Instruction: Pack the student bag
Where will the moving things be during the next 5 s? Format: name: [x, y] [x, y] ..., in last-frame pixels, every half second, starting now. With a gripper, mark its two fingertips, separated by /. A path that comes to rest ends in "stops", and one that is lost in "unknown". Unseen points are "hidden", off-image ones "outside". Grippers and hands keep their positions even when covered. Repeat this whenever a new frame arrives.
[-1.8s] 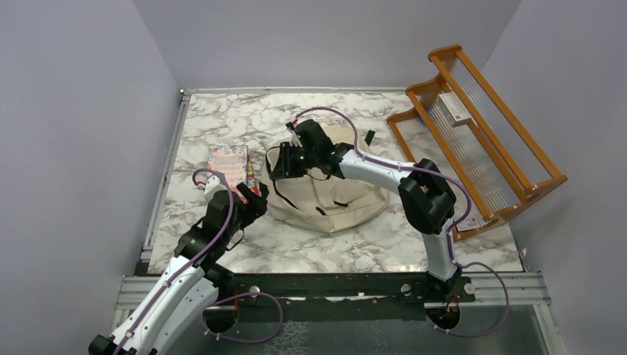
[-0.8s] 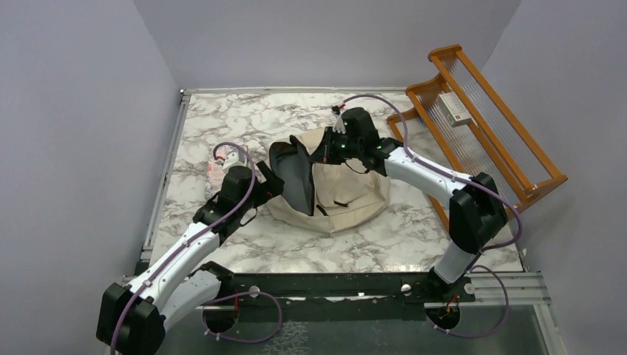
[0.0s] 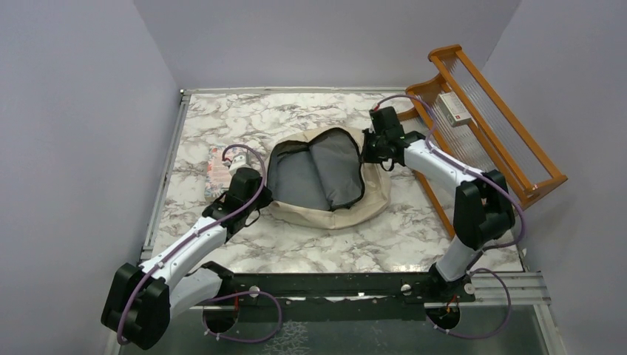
pink floral book: [228, 173] [228, 173] [228, 173] [228, 173] [228, 173] [228, 173] [228, 173] [234, 172] [243, 171] stops
robot's left gripper: [269, 191]/[270, 191] [261, 195]/[275, 191] [246, 169]/[267, 164] [212, 181]/[236, 170] [193, 184]/[215, 169] [199, 185]/[215, 172] [208, 174]/[213, 170] [217, 170]/[222, 167] [227, 173]/[231, 170] [230, 174]/[236, 171] [230, 175]/[237, 170]
robot's right gripper: [362, 159]/[362, 159] [366, 158]/[378, 159] [341, 143]/[357, 140] [308, 177]/[324, 168] [283, 154]/[299, 150] [243, 155]/[255, 156] [243, 163]/[255, 165] [246, 169]/[258, 172] [248, 171]/[259, 174] [255, 170]/[261, 172] [252, 165]/[258, 167]

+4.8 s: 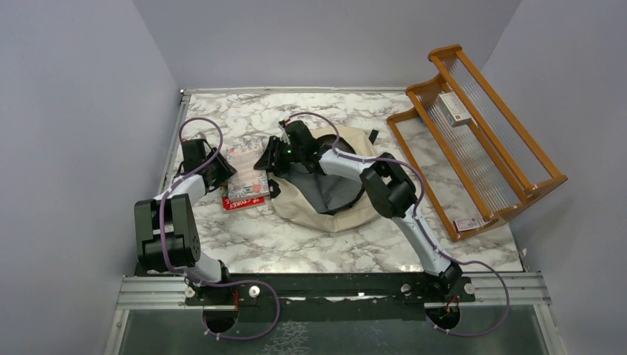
pink floral book: [247, 170] [246, 167] [245, 165] [245, 156] [276, 135] [319, 175] [340, 200] [338, 202] [332, 195] [321, 195] [285, 162]
robot's left gripper: [230, 175]/[236, 170] [231, 175]/[238, 170] [231, 175]/[239, 170] [213, 157]/[234, 146] [220, 139]/[245, 139] [306, 131]/[317, 153] [314, 164]/[315, 190] [317, 177]/[317, 196] [317, 185]/[317, 193] [314, 186]/[314, 190] [283, 159]/[287, 161]
robot's right gripper: [254, 169]/[260, 171] [250, 162]/[256, 165] [251, 165]/[254, 166] [244, 151]/[247, 150] [290, 129]/[294, 127] [341, 173]/[345, 168] [351, 202]/[352, 196] [344, 202]/[344, 195] [337, 192]/[337, 186] [339, 191]/[342, 177] [347, 163]/[362, 150]

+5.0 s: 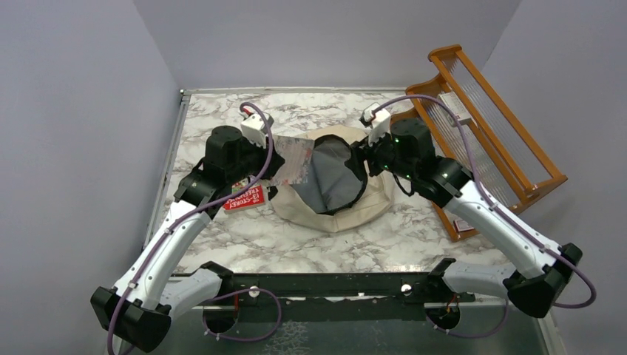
beige backpack: [331, 178] [331, 178] [331, 178] [331, 177] [330, 175] [329, 173] [326, 170] stops
pink floral book: [282, 160] [240, 157] [230, 159] [231, 166] [256, 162] [281, 158] [296, 160] [298, 162] [310, 158] [329, 159] [338, 161]
robot's left gripper: [279, 157]/[284, 159] [241, 154]/[246, 153] [231, 156]/[237, 154] [233, 163]/[239, 161] [247, 162]/[252, 161] [278, 152]/[282, 150] [285, 158]/[288, 155] [290, 162]/[293, 158] [307, 154]/[310, 151] [330, 154]/[333, 152] [334, 160]/[347, 149]
robot's right gripper: [346, 162]/[361, 150] [323, 167]/[338, 157] [309, 176]/[326, 162] [321, 175]/[328, 168] [325, 164]/[325, 164] [333, 144]/[333, 144] [330, 139]/[330, 139] [327, 135]/[327, 135] [321, 136]/[321, 136] [321, 137]/[321, 137] [331, 136]/[331, 136]

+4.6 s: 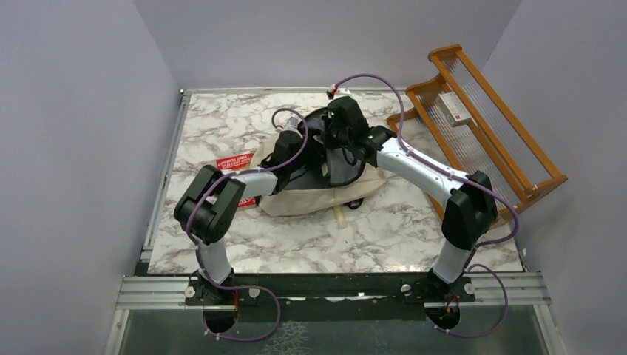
beige backpack: [321, 167] [326, 167] [328, 167] [329, 167] [332, 168] stops
pink floral book: [332, 160] [339, 162] [341, 162] [343, 162] [345, 164] hidden hidden hidden hidden hidden hidden
robot's left gripper: [332, 153]/[335, 151] [333, 161]/[348, 149] [324, 156]/[344, 146] [307, 152]/[331, 148] [236, 171]/[263, 162] [214, 192]/[239, 178] [218, 196]/[238, 183] [224, 199]/[240, 186] [230, 193]/[236, 187] stops
robot's right gripper: [322, 137]/[322, 137] [333, 135]/[333, 135] [340, 133]/[340, 133] [342, 136]/[342, 136] [347, 148]/[350, 147] [350, 143]/[363, 140] [299, 144]/[309, 141] [265, 157]/[274, 156] [258, 177]/[267, 176] [258, 179]/[270, 177] [260, 169]/[273, 167]

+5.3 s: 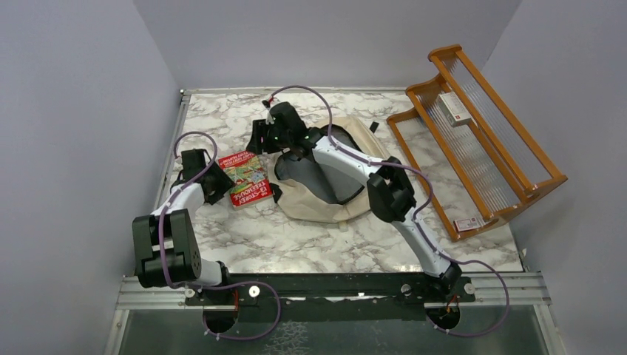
red paperback book: [245, 178] [245, 177] [246, 177] [246, 175] [246, 173] [243, 168] [277, 131] [317, 176] [334, 202] stops
robot's left gripper: [224, 193]/[234, 184] [229, 191]/[234, 186] [230, 189]/[234, 186] [231, 190]/[234, 186] [233, 187]/[236, 184] [219, 176]/[228, 169] [228, 144]/[249, 143] [295, 137]/[308, 156] [313, 170]/[316, 192] [325, 196]/[324, 203] [326, 201]/[326, 205]
robot's right gripper: [247, 151]/[259, 149] [251, 168]/[263, 166] [251, 172]/[262, 171] [253, 170]/[261, 172] [252, 178]/[256, 179] [249, 171]/[251, 171] [285, 139]/[288, 137] [332, 176]/[334, 174] [342, 206]/[342, 202] stops

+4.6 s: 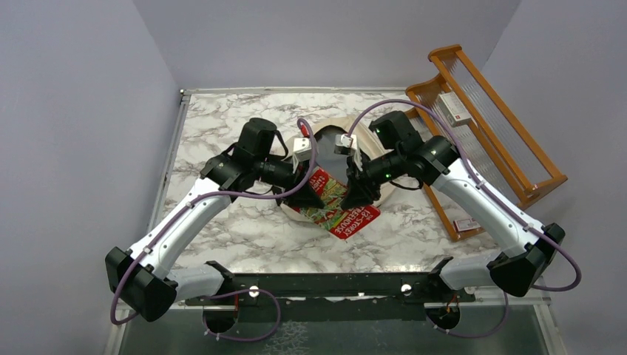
red paperback book: [335, 203] [335, 203] [335, 202] [317, 197] [272, 178] [264, 176] [268, 174] [276, 171] [293, 161] [303, 157] [311, 156]
robot's left gripper: [325, 198]/[325, 205] [326, 201]/[326, 206] [324, 203]/[324, 205] [309, 195]/[311, 198] [267, 172]/[270, 172] [259, 177]/[262, 176] [261, 178]/[264, 177] [273, 173]/[276, 172] [290, 165]/[292, 164] [299, 160]/[301, 158] [311, 155]/[313, 154]
robot's right gripper: [342, 205]/[342, 201] [344, 206]/[345, 202] [345, 205]/[346, 201] [347, 188]/[357, 172] [337, 174]/[352, 163] [320, 178]/[336, 163] [328, 171]/[334, 166] [329, 159]/[329, 159] [334, 142]/[334, 142] [332, 143]/[332, 143] [327, 143]/[327, 143]

